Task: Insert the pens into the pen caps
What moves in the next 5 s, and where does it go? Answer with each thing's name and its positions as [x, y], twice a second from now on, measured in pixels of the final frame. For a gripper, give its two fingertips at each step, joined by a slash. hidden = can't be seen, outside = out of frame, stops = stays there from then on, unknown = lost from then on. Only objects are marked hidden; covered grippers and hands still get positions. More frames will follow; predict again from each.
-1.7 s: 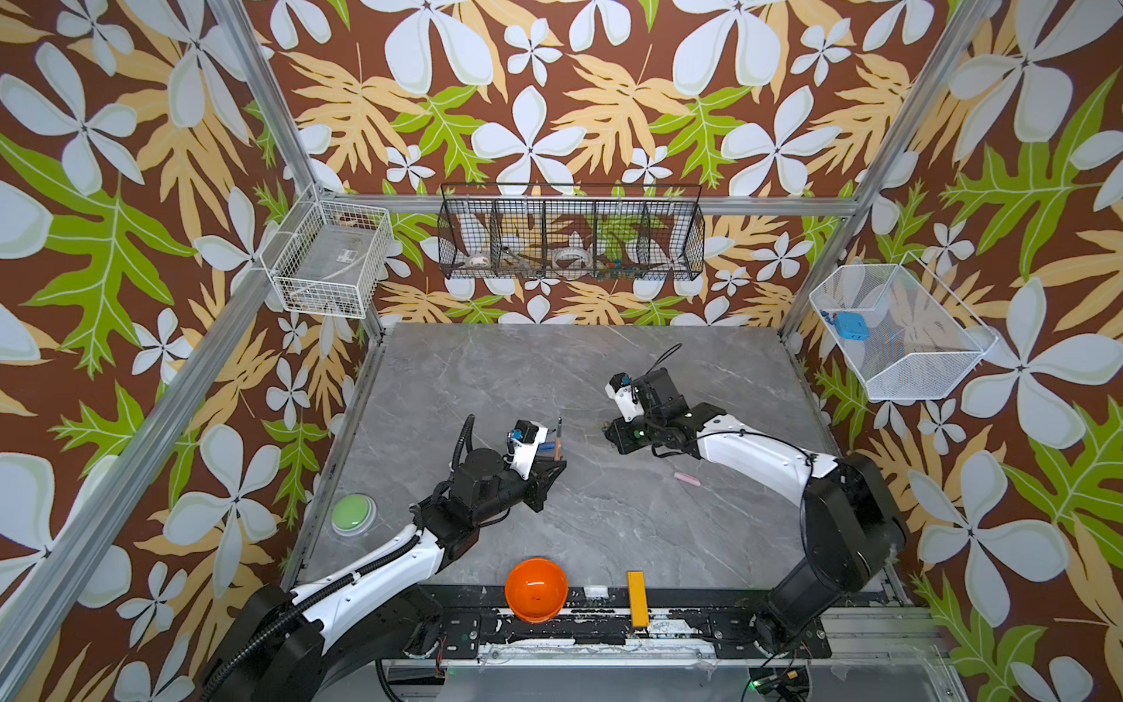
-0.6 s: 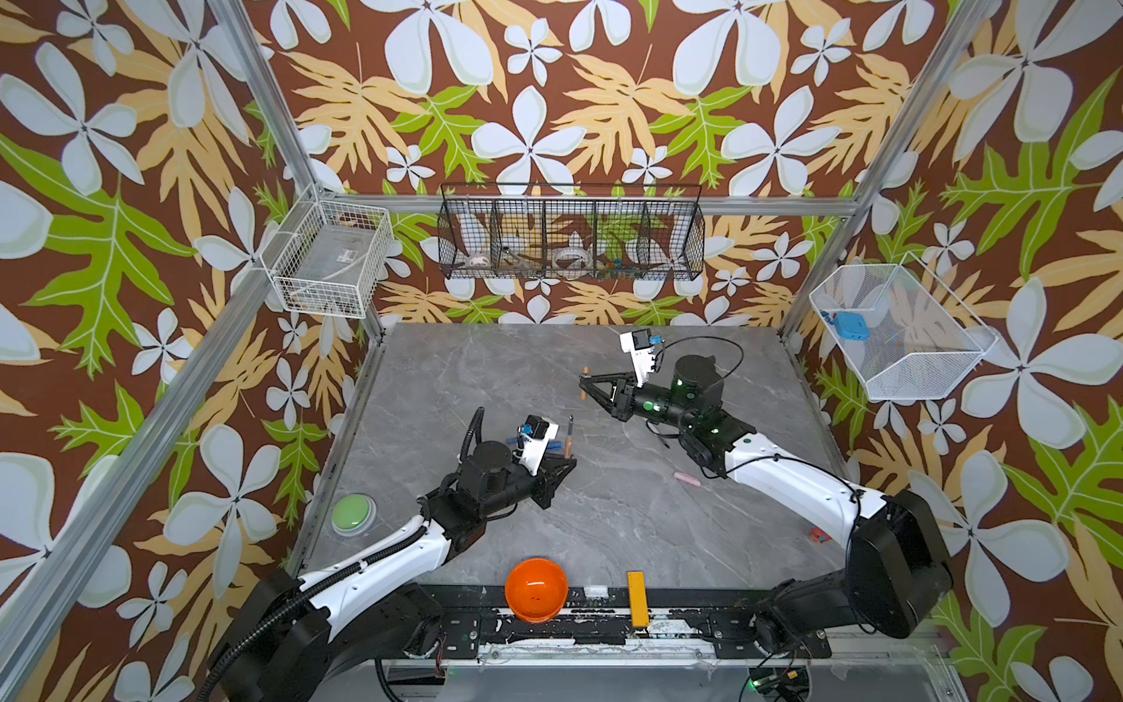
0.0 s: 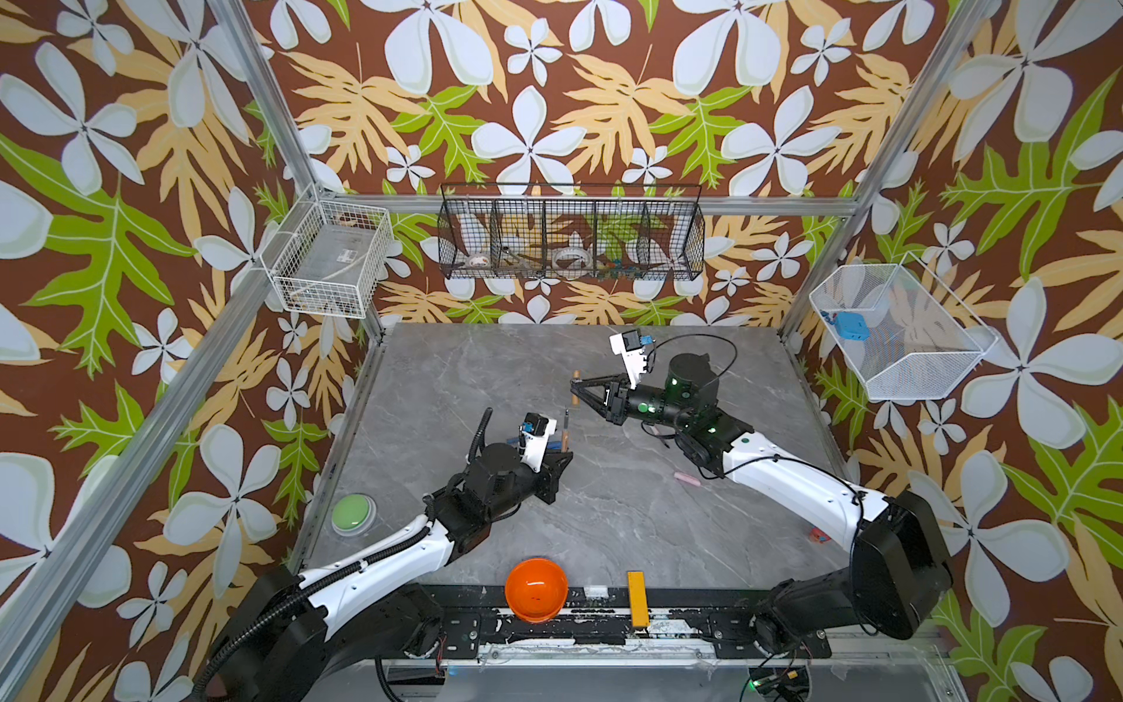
orange pen cap: [576, 388] [567, 387] [558, 385] [552, 389] [551, 394] [550, 396] [552, 390] [550, 386] [546, 391] stops
robot's right gripper: [573, 386]/[575, 385] [569, 388]/[573, 386] [553, 384]/[557, 382] [548, 388]/[551, 386] [547, 394]/[550, 392] [547, 398]/[550, 395] [550, 389]/[553, 387] [546, 387]/[549, 385] [544, 392]/[546, 390] [544, 398]/[546, 396] [545, 406]/[548, 404]

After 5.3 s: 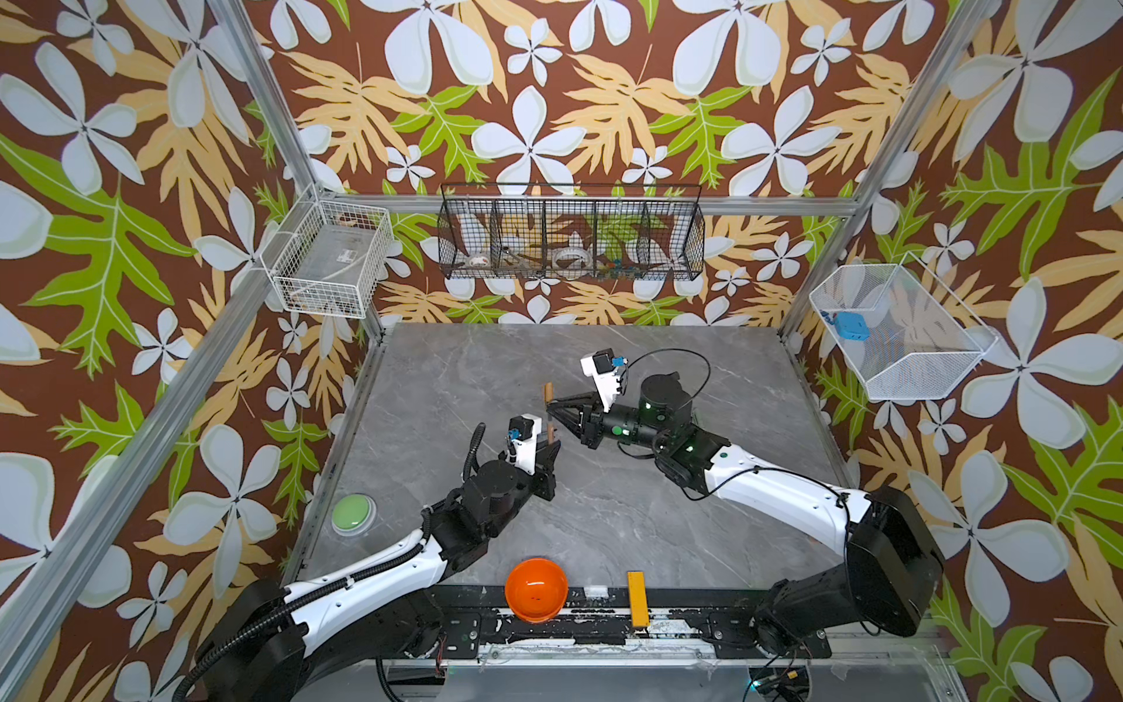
orange pen: [551, 428] [553, 425] [553, 426] [552, 421] [552, 405] [557, 398] [567, 406] [573, 423] [575, 417] [574, 402] [577, 397]
orange pen cap: [549, 400] [553, 407] [553, 407] [554, 402] [553, 386] [559, 380] [569, 390] [573, 409] [574, 402] [570, 384] [579, 379]
robot's left gripper: [554, 442]/[558, 444] [555, 439]/[560, 441] [556, 439]/[560, 441] [554, 438]/[559, 440] [552, 409]/[557, 411] [552, 414]/[556, 416] [571, 421]/[575, 424] [579, 442]/[583, 445] [582, 442]/[585, 444] [582, 416]/[586, 419] [580, 415]/[584, 418]
robot's right gripper: [549, 406]/[551, 404] [558, 412]/[567, 403] [543, 404]/[552, 393] [546, 402]/[546, 402] [545, 381]/[545, 380] [549, 386]/[549, 386] [568, 389]/[574, 381] [569, 396]/[575, 386] [571, 398]/[571, 398] [565, 388]/[566, 388] [593, 383]/[596, 378]

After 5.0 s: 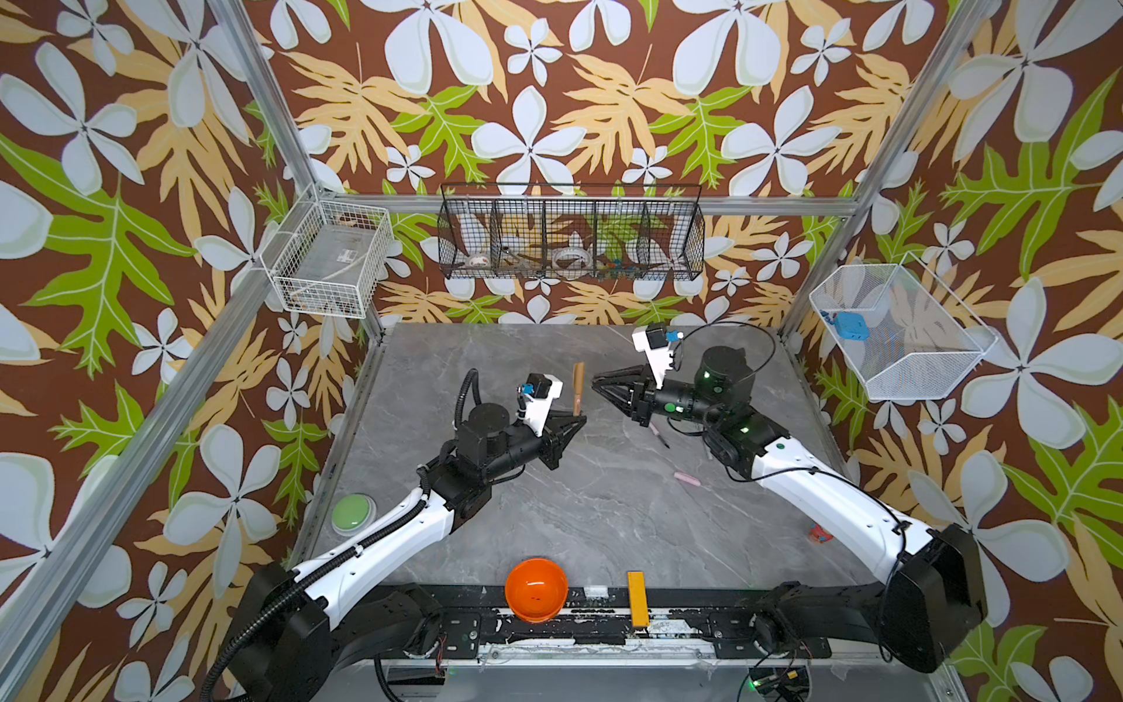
orange pen: [577, 397] [502, 409] [501, 431] [501, 445] stops
orange pen cap: [579, 379] [500, 393] [500, 417] [501, 430] stops
blue pen: hidden [533, 435] [533, 435] [533, 435] [533, 434] [533, 433] [533, 433] [533, 433] [533, 433] [529, 427] [544, 415]
robot's left gripper: [580, 415]/[584, 418] [508, 431]/[512, 432] [500, 463]/[505, 462] [495, 464]/[509, 463] [484, 443]/[510, 441] [515, 408]/[542, 414] [513, 419]/[538, 431] [513, 427]/[537, 439] [514, 434]/[533, 443] [524, 439]/[525, 439] [539, 428]/[542, 429]
robot's right gripper: [593, 383]/[596, 378] [601, 389]/[612, 382] [596, 405]/[608, 399] [599, 409]/[613, 403] [603, 410]/[618, 404] [603, 417]/[616, 410] [602, 423]/[615, 417] [599, 423]/[611, 417] [597, 420]/[608, 415] [598, 421]/[609, 416] [600, 425]/[613, 424]

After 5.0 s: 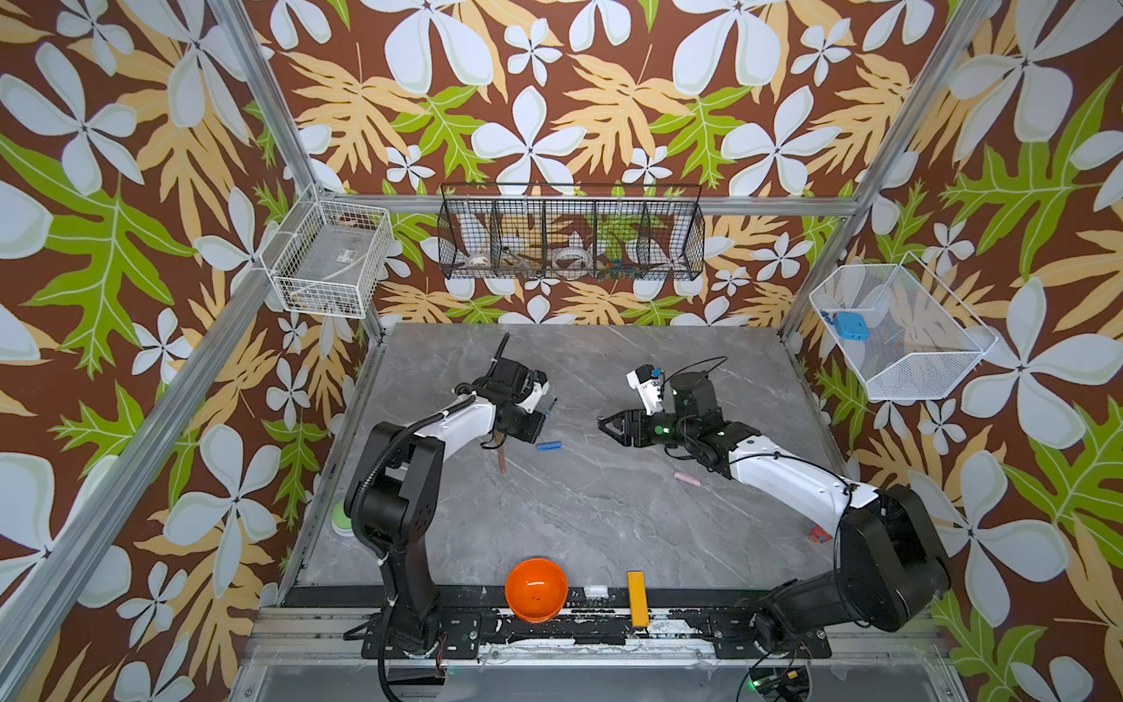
blue pen: [542, 416] [576, 409] [587, 412] [599, 416] [597, 416] [582, 414] [523, 401] [523, 412] stops
robot's left gripper: [537, 430]/[540, 431] [568, 426]/[571, 427] [592, 434]/[595, 435] [592, 437]/[605, 443] [599, 437]/[605, 440] [585, 437]/[589, 439] [528, 419]/[533, 420] [528, 430]/[533, 432] stops
robot's right gripper: [600, 425]/[613, 423] [592, 417]/[603, 419] [587, 410]/[595, 412] [590, 406]/[591, 406] [586, 410]/[587, 410] [587, 392]/[597, 392] [543, 420]/[559, 413] [541, 451]/[553, 436] [546, 444]/[554, 434] [551, 445]/[556, 439] [572, 458]/[584, 451]

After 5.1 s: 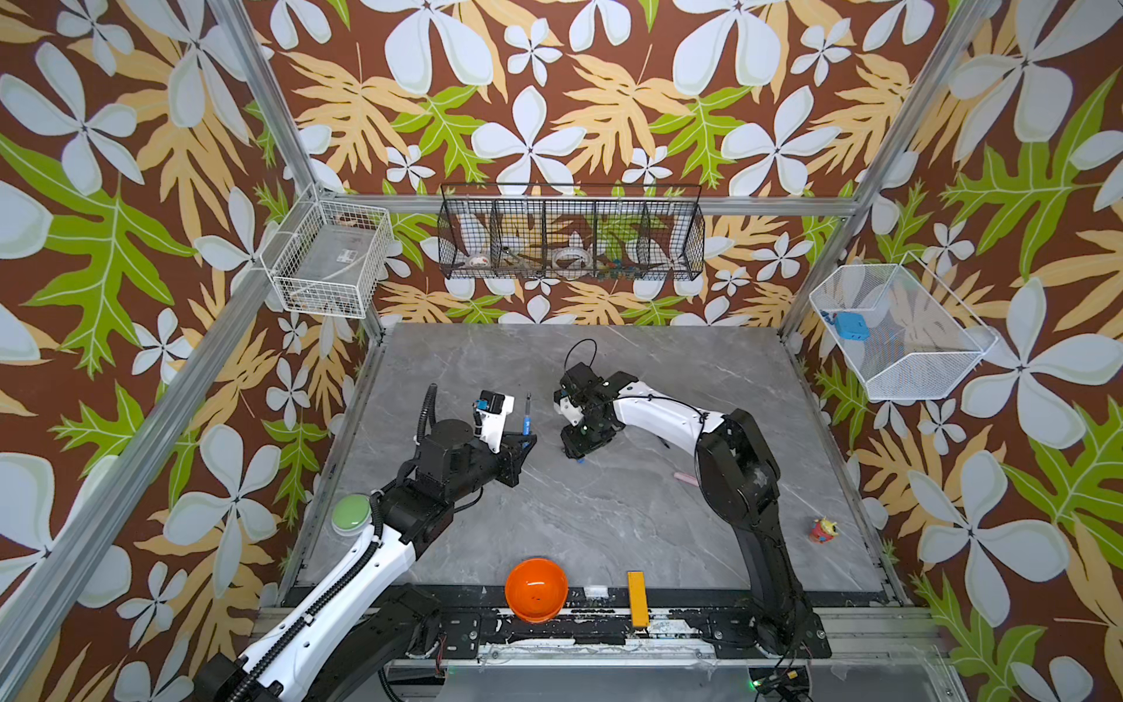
blue pen: [526, 419] [526, 421] [528, 423] [535, 425] [548, 431] [570, 432] [584, 428] [586, 428] stops
blue pen cap: hidden [577, 453] [577, 451] hidden hidden [607, 400] [603, 389] [598, 389] stops
robot's left gripper: [531, 437]/[536, 439] [531, 438]/[536, 439] [532, 439]/[536, 441] [541, 447]/[545, 449] [559, 452]/[563, 454] [574, 445]/[578, 447] [590, 441]/[594, 444] [592, 443]/[596, 447] [585, 440]/[590, 443] [589, 448]/[593, 451] [597, 448]/[601, 452]
robot's right gripper: [569, 455]/[584, 447] [566, 455]/[581, 446] [572, 458]/[580, 451] [585, 449]/[588, 447] [593, 432]/[597, 431] [609, 402]/[612, 401] [601, 386]/[603, 384] [590, 392]/[592, 389] stops

